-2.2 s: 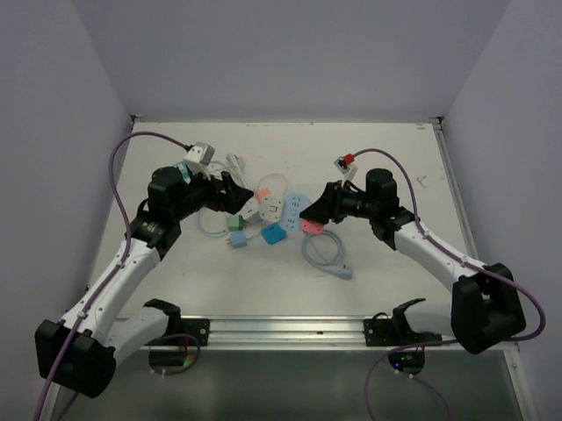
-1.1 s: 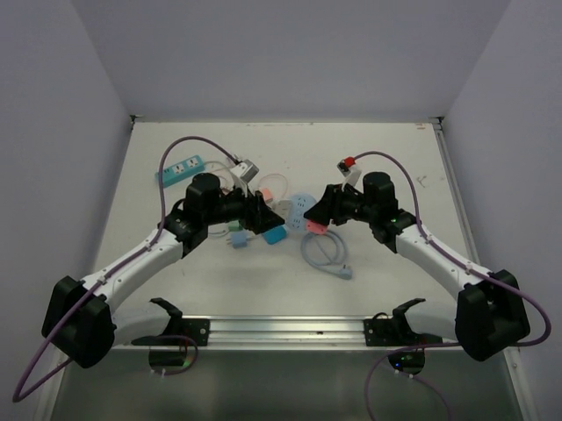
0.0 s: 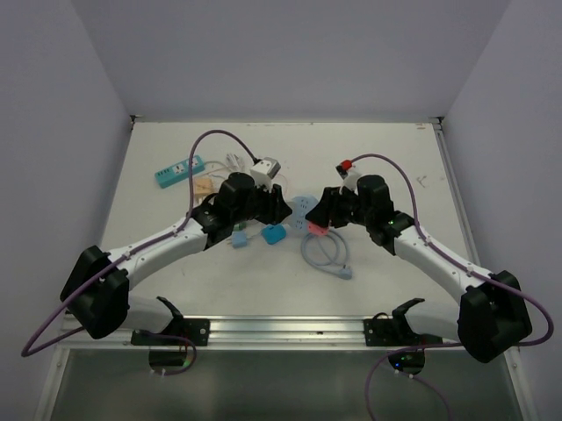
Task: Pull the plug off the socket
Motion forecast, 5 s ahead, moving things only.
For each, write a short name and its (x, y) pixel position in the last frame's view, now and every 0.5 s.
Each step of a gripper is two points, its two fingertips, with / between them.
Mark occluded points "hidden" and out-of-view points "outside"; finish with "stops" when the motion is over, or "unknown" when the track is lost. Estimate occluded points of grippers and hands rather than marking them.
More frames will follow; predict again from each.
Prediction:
round light-blue power socket: (303, 214) (302, 215) (299, 214) (298, 213) (298, 215) (299, 219) (294, 224) (291, 229) (290, 232) (294, 230) (307, 226)
white plug adapter: (284, 210) (284, 211) hidden (283, 212) (283, 214) (284, 219) (281, 224) (280, 227) (279, 228) (281, 224) (282, 218)
pink plug adapter: (318, 227) (316, 228) (314, 226) (314, 223) (317, 226) (319, 232) (313, 241) (306, 250) (299, 254) (298, 250) (303, 242)
robot's left gripper: (283, 207)/(292, 211) (286, 209)/(290, 211) (282, 215)/(286, 216) (281, 212)/(285, 214) (284, 212)/(288, 214) (287, 216)/(290, 219) (281, 220)/(284, 224) (282, 224)/(284, 228) (278, 222)/(281, 225) stops
robot's right gripper: (307, 216)/(317, 213) (308, 215)/(319, 214) (310, 217)/(321, 217) (306, 213)/(314, 212) (309, 215)/(315, 215) (302, 214)/(320, 210) (298, 218)/(313, 209) (293, 226)/(300, 219) (293, 229)/(296, 225) (295, 224)/(301, 221) (296, 220)/(303, 218)

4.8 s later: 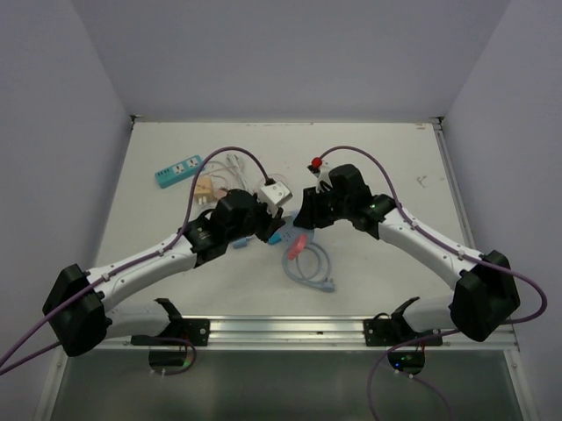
round light-blue power socket: (297, 229) (318, 223) (315, 226) (309, 223) (310, 225) (314, 226) (315, 225) (313, 224) (313, 224) (315, 229) (321, 227)
white plug adapter: (283, 221) (280, 213) (265, 208) (253, 222) (251, 225) (251, 225) (251, 225) hidden hidden hidden (251, 225)
pink plug adapter: (297, 246) (310, 238) (310, 242) (305, 240) (306, 240) (309, 239) (311, 234) (309, 232) (308, 233) (304, 236) (278, 216)
robot's left gripper: (282, 218)/(285, 222) (281, 211)/(284, 215) (251, 199)/(255, 201) (237, 209)/(250, 209) (246, 201)/(266, 208) (300, 225)/(316, 245) (301, 228)/(310, 240) (294, 219)/(307, 234) (304, 233)/(309, 241) (301, 240)/(303, 244) (291, 222)/(294, 226)
robot's right gripper: (297, 221)/(304, 219) (317, 217)/(325, 216) (313, 219)/(320, 219) (308, 217)/(314, 216) (310, 219)/(317, 218) (313, 219)/(319, 219) (313, 219)/(320, 218) (311, 216)/(318, 216) (310, 219)/(316, 218) (305, 223)/(311, 221) (316, 223)/(323, 221)

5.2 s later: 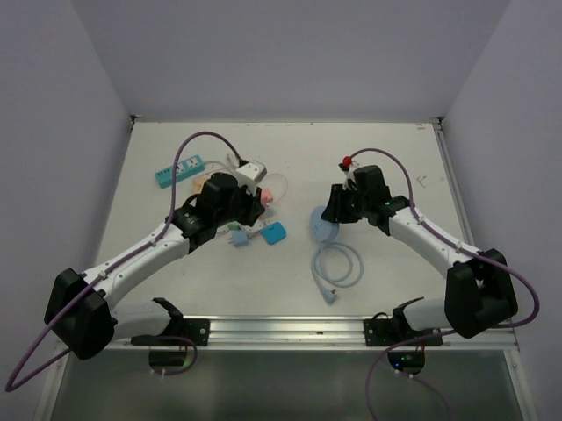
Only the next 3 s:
round light-blue power socket: (324, 224) (325, 225) (323, 214) (325, 186) (331, 188) stops
pink plug adapter: (263, 201) (227, 231) (217, 243) (215, 249) stops
robot's left gripper: (261, 207)/(264, 210) (227, 215)/(239, 213) (207, 201)/(232, 196) (148, 189)/(182, 181) (145, 196)/(179, 188) (131, 193)/(167, 183) (79, 189)/(120, 174)
robot's right gripper: (323, 216)/(330, 216) (325, 218)/(331, 218) (325, 212)/(331, 214) (329, 177)/(334, 181) (338, 177)/(361, 187) (403, 138)/(436, 151) (422, 162)/(459, 172)

